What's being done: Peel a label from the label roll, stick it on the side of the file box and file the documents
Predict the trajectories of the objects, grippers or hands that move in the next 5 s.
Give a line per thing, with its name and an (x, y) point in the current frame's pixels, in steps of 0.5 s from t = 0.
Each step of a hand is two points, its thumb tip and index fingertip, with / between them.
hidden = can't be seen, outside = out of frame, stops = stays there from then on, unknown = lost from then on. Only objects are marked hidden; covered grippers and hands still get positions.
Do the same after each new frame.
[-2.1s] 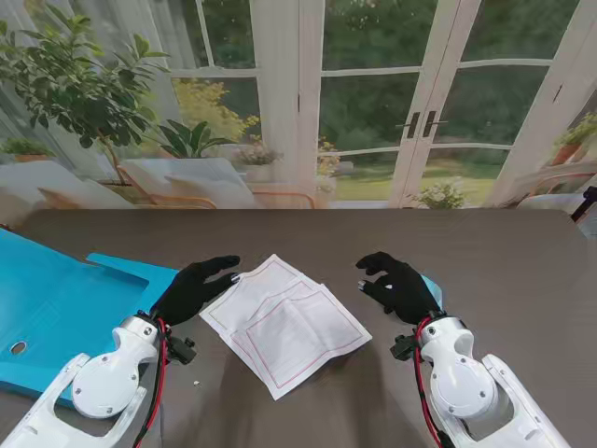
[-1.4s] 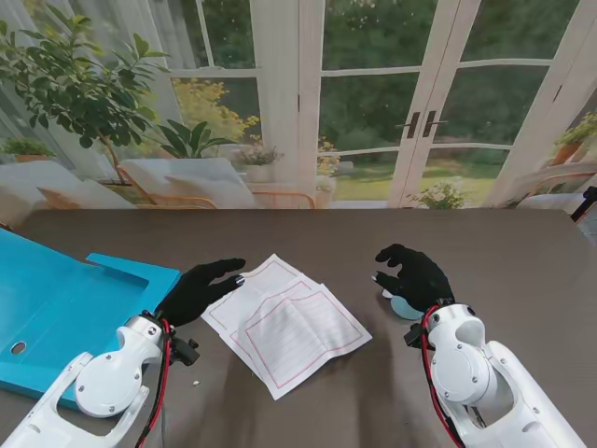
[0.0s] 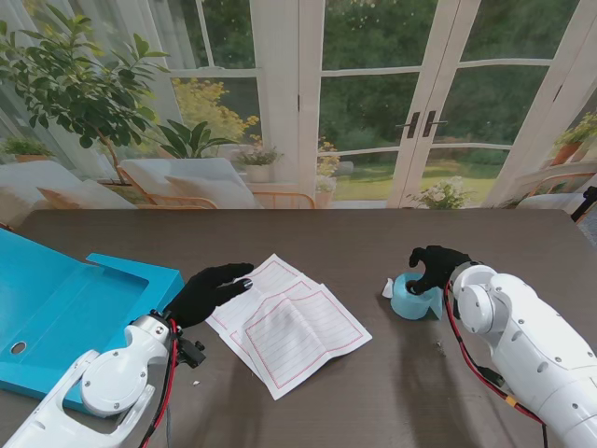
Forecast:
light blue label roll: (414, 296) (414, 296) (414, 297) (408, 295) (389, 286) (365, 271) (345, 268) (334, 274) (333, 277) (332, 280) (334, 282)
small white label: (388, 289) (388, 289) (390, 291) (385, 288) (368, 275) (347, 258) (326, 254) (315, 260) (315, 266) (315, 269) (316, 271)
left hand: (250, 283)/(253, 267) (252, 285)/(255, 270) (256, 287)/(258, 272) (257, 287)/(260, 273) (261, 286)/(265, 274) (282, 277)/(287, 268) (302, 260)/(307, 251) (312, 258)/(311, 250) (315, 262)/(311, 253) (314, 266)/(311, 256) (314, 268)/(310, 259)
right hand: (409, 287)/(411, 264) (409, 287)/(410, 269) (411, 287)/(409, 271) (406, 286)/(406, 269) (392, 278)/(396, 262) (373, 262)/(374, 244) (354, 260)/(352, 241) (343, 264)/(339, 245) (341, 267)/(337, 249) stops

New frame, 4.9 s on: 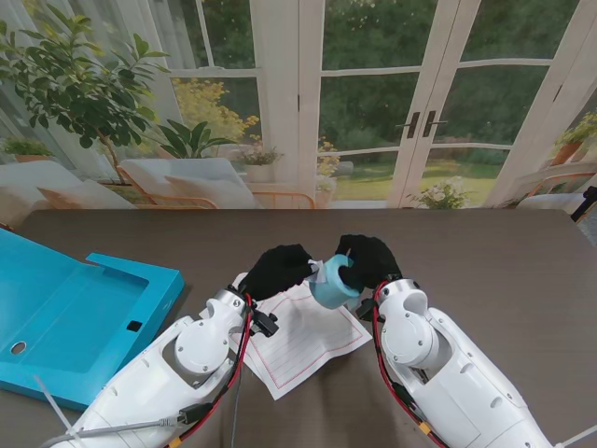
light blue label roll: (334, 282) (336, 282) (343, 284) (357, 286) (371, 291) (380, 294) stops
small white label: (316, 271) (317, 271) (312, 271) (294, 272) (276, 273) (266, 273) (265, 275) (269, 277) (281, 275) (285, 271) (289, 269)
left hand: (314, 268)/(311, 259) (313, 268)/(310, 259) (307, 267)/(304, 258) (291, 265)/(289, 257) (274, 265)/(271, 258) (264, 266)/(262, 259) (263, 268)/(261, 261) (266, 269)/(264, 262) (278, 268)/(274, 261) (282, 266)/(279, 259) (285, 264)/(283, 257)
right hand: (341, 271)/(338, 253) (343, 272)/(340, 254) (348, 273)/(346, 256) (360, 276)/(359, 259) (370, 281)/(372, 265) (377, 285)/(378, 268) (376, 283)/(378, 267) (372, 271)/(372, 254) (332, 256)/(339, 245) (311, 267)/(322, 250) (292, 276)/(308, 253)

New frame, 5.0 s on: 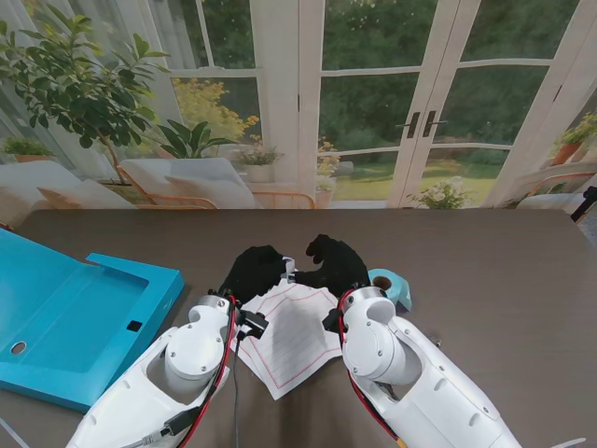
small white label: (289, 269) (289, 269) (291, 270) (293, 267) (293, 267) (292, 266) (292, 269) (294, 273) (295, 277) (301, 277) (304, 278)
left hand: (285, 264)/(283, 257) (286, 266)/(284, 259) (287, 267)/(285, 259) (290, 268)/(284, 260) (290, 271)/(283, 262) (292, 275)/(283, 265) (293, 277)/(284, 268) (295, 279)/(284, 271) (293, 282)/(285, 275) (290, 281)/(288, 285) (257, 271)/(252, 274)
right hand: (292, 276)/(308, 253) (285, 282)/(302, 259) (281, 285)/(299, 259) (288, 278)/(303, 265) (291, 276)/(304, 267) (296, 274)/(304, 267) (296, 275)/(302, 267) (299, 276)/(302, 267) (301, 276)/(304, 267) (304, 277)/(308, 267) (307, 278)/(311, 268)

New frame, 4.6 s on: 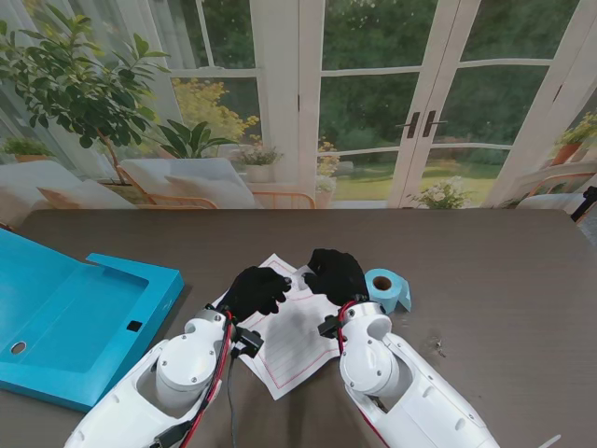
small white label: (302, 277) (304, 278) (307, 278) (310, 280) (311, 282) (310, 284) (308, 280) (303, 273) (293, 263) (272, 250) (261, 249)
blue file box: (67, 315) (67, 315) (67, 315) (67, 315) (67, 315) (70, 316) (78, 316) (88, 315) (101, 313) (117, 308) (129, 305)
left hand: (289, 281)/(289, 287) (247, 268)/(240, 270) (205, 256)/(191, 252) (171, 259)/(152, 254) (163, 273)/(136, 272) (164, 290)/(141, 289) (173, 289)/(151, 289) (179, 280)/(160, 284) (186, 270)/(170, 278) (195, 262)/(180, 272) (210, 255)/(195, 267)
right hand: (305, 277)/(309, 267) (308, 279)/(312, 268) (311, 280)/(315, 269) (314, 282)/(317, 271) (315, 284)/(318, 273) (314, 285)/(318, 274) (312, 282)/(316, 271) (306, 275)/(310, 264) (295, 265)/(301, 255) (275, 252)/(281, 242) (263, 250)/(269, 239)

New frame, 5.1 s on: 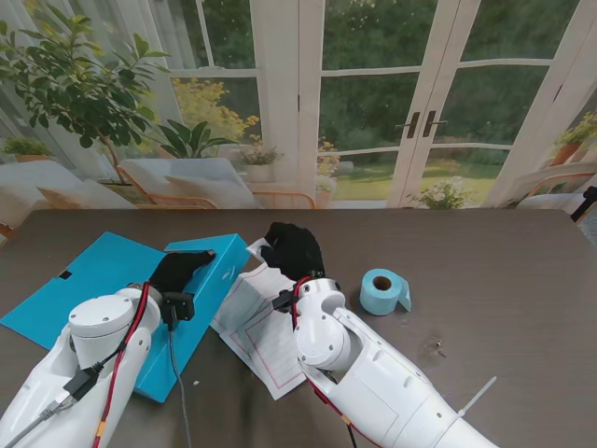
small white label: (258, 249) (252, 252) (245, 254) (242, 258) (240, 261) (238, 263) (236, 265) (235, 269) (235, 271) (236, 274) (238, 276)
right hand: (261, 250)/(267, 239) (255, 253)/(260, 242) (250, 256)/(252, 245) (247, 258)/(250, 247) (245, 260)/(248, 249) (244, 262)/(246, 251) (242, 264)/(244, 254) (240, 267)/(241, 258) (239, 269)/(240, 259) (238, 271)/(239, 260) (240, 275)/(242, 265)

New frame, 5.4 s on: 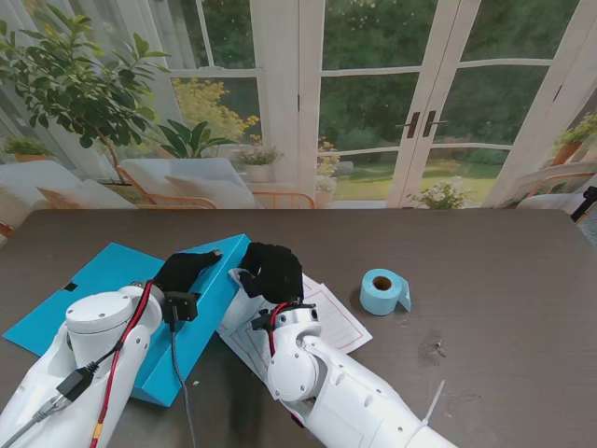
left hand: (221, 253)/(205, 266) (221, 254)/(206, 267) (221, 255)/(206, 268) (221, 256)/(206, 268) (222, 258)/(207, 270) (222, 259)/(206, 271) (221, 261)/(206, 273) stops
right hand: (240, 275)/(241, 266) (241, 275)/(241, 267) (239, 273)/(240, 265) (238, 272)/(239, 264) (238, 272)/(239, 264) (240, 271)/(242, 259) (245, 269)/(246, 250) (247, 268)/(249, 246) stops

